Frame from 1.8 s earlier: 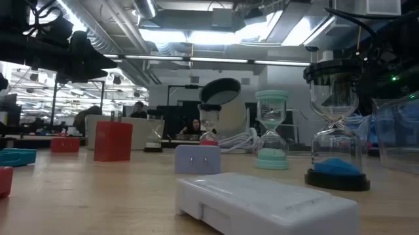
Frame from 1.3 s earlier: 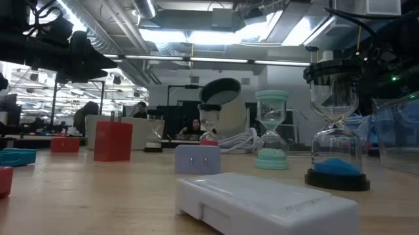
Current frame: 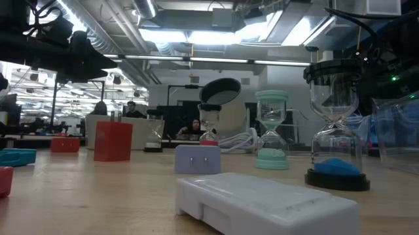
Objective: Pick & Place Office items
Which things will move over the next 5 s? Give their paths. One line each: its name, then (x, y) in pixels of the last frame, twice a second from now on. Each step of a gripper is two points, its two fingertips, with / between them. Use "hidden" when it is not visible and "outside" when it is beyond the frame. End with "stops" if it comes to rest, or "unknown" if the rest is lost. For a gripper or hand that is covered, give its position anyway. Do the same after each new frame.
robot's left gripper: (108, 74)/(117, 66) (108, 74)/(117, 66) (108, 74)/(117, 66) (108, 74)/(117, 66) (108, 74)/(117, 66) (108, 74)/(117, 66) (108, 74)/(117, 66) (108, 74)/(117, 66) (108, 73)/(117, 65) (107, 74)/(116, 63) (98, 76)/(111, 66)
robot's right gripper: (316, 105)/(320, 109) (316, 105)/(320, 109) (316, 105)/(320, 109) (316, 105)/(320, 109) (316, 105)/(320, 109) (316, 105)/(320, 109) (316, 105)/(320, 109) (316, 105)/(320, 109) (311, 91)/(316, 101) (309, 84)/(316, 95) (307, 73)/(313, 86)

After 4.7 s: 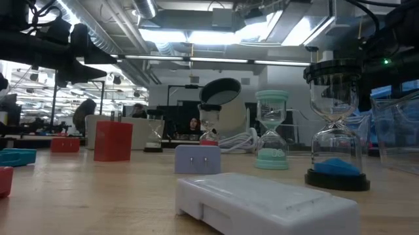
mint green hourglass: (272, 129) (272, 129) (272, 129) (272, 129) (272, 129) (272, 129) (272, 129) (272, 129) (284, 117) (298, 102) (312, 87)
robot's left gripper: (107, 74)/(116, 62) (96, 76)/(110, 67) (93, 75)/(108, 66) (94, 75)/(109, 66) (93, 80)/(108, 73) (93, 79)/(108, 73) (93, 80)/(108, 73) (93, 80)/(108, 73) (93, 80)/(108, 73) (94, 81)/(109, 75) (94, 83)/(109, 77)
robot's right gripper: (308, 79)/(315, 91) (306, 63)/(311, 79) (305, 37)/(304, 56) (277, 20)/(273, 48) (254, 41)/(238, 67) (259, 76)/(237, 102) (271, 102)/(250, 120) (267, 107)/(253, 119) (254, 96)/(248, 108) (272, 50)/(273, 53) (298, 79)/(304, 77)

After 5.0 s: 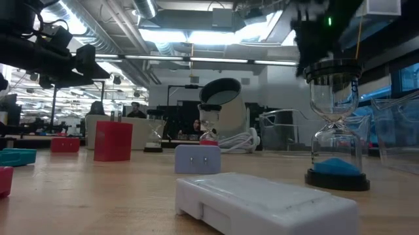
mint green hourglass: (312, 87) (317, 123) (316, 134) stops
robot's left gripper: (94, 83)/(109, 77) (94, 83)/(109, 77) (94, 83)/(109, 77) (94, 83)/(109, 77) (94, 83)/(109, 77) (94, 83)/(109, 77) (98, 82)/(112, 76) (105, 80)/(116, 73) stops
robot's right gripper: (298, 79)/(304, 77) (306, 112)/(314, 112) (308, 122)/(318, 123) (306, 126)/(317, 125) (300, 120)/(315, 120) (282, 97)/(296, 100) (262, 72)/(273, 79) (233, 67)/(242, 74) (214, 80)/(230, 91) (213, 101)/(227, 109) (209, 94)/(225, 102)

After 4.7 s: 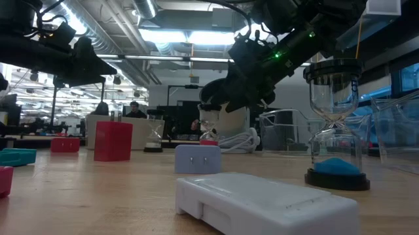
black hourglass with red sand: (209, 129) (207, 129) (204, 129) (203, 129) (203, 129) (203, 129) (210, 126) (245, 112) (281, 98) (298, 95) (290, 110)
robot's right gripper: (212, 100)/(227, 108) (206, 91)/(220, 103) (206, 89)/(216, 101) (196, 87)/(206, 96) (191, 104)/(202, 109) (192, 104)/(202, 109) (193, 103)/(201, 109) (212, 56)/(218, 67) (274, 52)/(283, 57) (289, 88)/(301, 90) (281, 107)/(293, 110)

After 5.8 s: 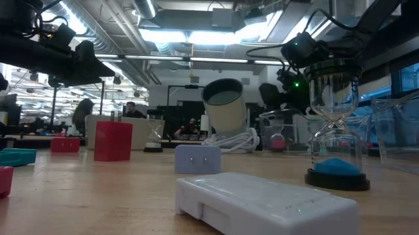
black hourglass with blue sand: (336, 125) (336, 125) (336, 125) (336, 125) (336, 125) (336, 125) (336, 125) (334, 124) (310, 82) (310, 59) (305, 85)
robot's right gripper: (264, 112)/(278, 115) (255, 80)/(269, 90) (266, 26)/(263, 53) (275, 13)/(263, 52) (302, 21)/(284, 73) (318, 36)/(301, 82) (328, 81)/(308, 111) (332, 92)/(314, 112) (299, 60)/(300, 80) (301, 46)/(311, 50) (294, 94)/(306, 94)

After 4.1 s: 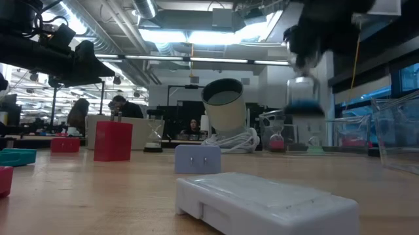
black hourglass with blue sand: (304, 71) (311, 56) (303, 93) (296, 124) (295, 134) stops
robot's left gripper: (102, 81)/(115, 75) (103, 84)/(115, 78) (103, 85)/(115, 80) (103, 85)/(115, 80) (105, 85)/(117, 79) (106, 85)/(117, 78) (111, 73)/(120, 66) (100, 99)/(104, 89) (101, 84)/(85, 67) (68, 105)/(90, 106) (48, 124)/(82, 127)
robot's right gripper: (293, 47)/(298, 63) (301, 48)/(312, 51) (290, 99)/(302, 100) (288, 117)/(300, 118) (286, 125)/(298, 124) (282, 125)/(295, 125) (280, 95)/(297, 96) (271, 64)/(286, 71) (269, 60)/(283, 68) (269, 58)/(283, 65) (271, 55)/(283, 62)

